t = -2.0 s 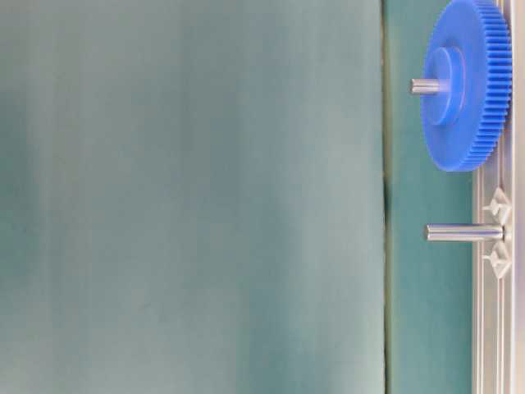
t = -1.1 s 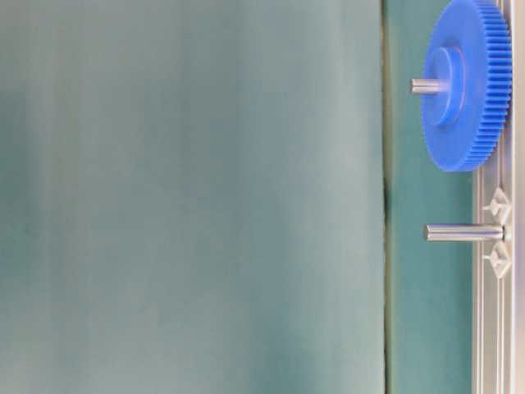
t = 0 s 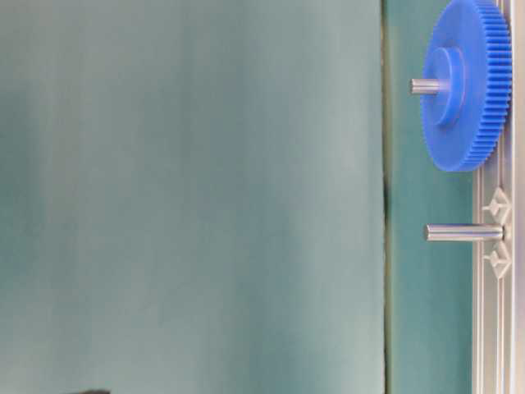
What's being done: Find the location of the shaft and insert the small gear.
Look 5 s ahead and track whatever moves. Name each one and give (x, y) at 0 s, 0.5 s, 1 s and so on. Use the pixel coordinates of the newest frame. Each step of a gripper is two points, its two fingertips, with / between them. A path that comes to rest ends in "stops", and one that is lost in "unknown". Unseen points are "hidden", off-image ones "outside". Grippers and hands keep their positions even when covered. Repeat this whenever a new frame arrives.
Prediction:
robot's left gripper: outside (411, 381)/(413, 384) (475, 343)/(479, 345) (506, 310)/(510, 312) outside outside outside outside outside outside outside

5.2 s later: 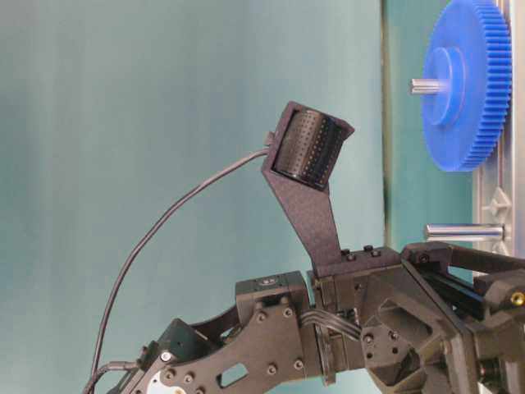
small blue gear: hidden hidden hidden (523, 271) (505, 277) (447, 267) (389, 244) (360, 227) (375, 226) (411, 226) (429, 222)
robot's left gripper: outside outside outside outside (466, 260)/(518, 291) (395, 239)/(429, 263) (326, 214)/(345, 229) (315, 208)/(332, 221) (325, 206)/(344, 219) (368, 207)/(393, 218) (391, 205)/(419, 216)

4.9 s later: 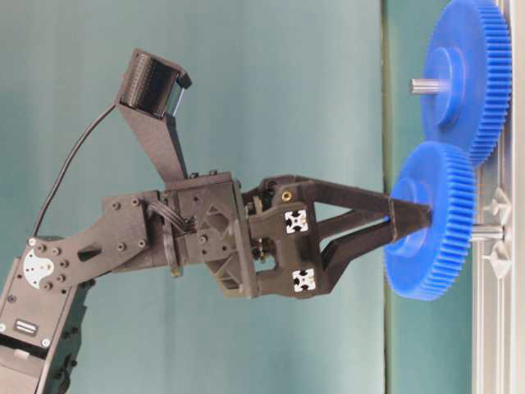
small blue gear: (430, 221) (425, 230) (422, 234) (423, 234) (428, 233) (440, 234) (452, 233) (483, 233) stops
robot's left gripper: (387, 205)/(415, 216) (384, 215)/(411, 226) (381, 223)/(406, 233) (377, 220)/(402, 229) (388, 217)/(414, 227) (394, 221)/(421, 231) (381, 226)/(414, 238) (351, 219)/(377, 230) (340, 217)/(365, 228) (279, 219)/(292, 232) (233, 244)/(237, 264)

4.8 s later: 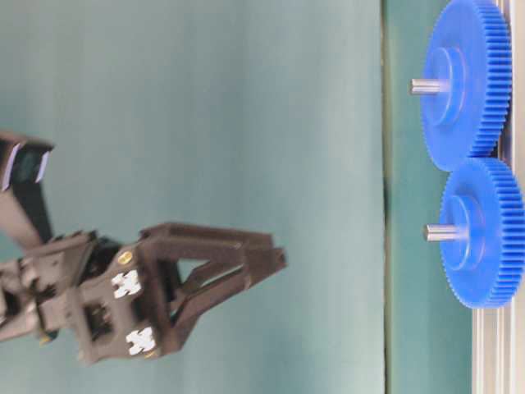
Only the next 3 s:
robot's left gripper: (256, 238)/(264, 255) (210, 256)/(209, 279) (205, 275)/(202, 298) (191, 276)/(186, 298) (199, 280)/(196, 303) (199, 279)/(196, 301) (207, 282)/(205, 306)

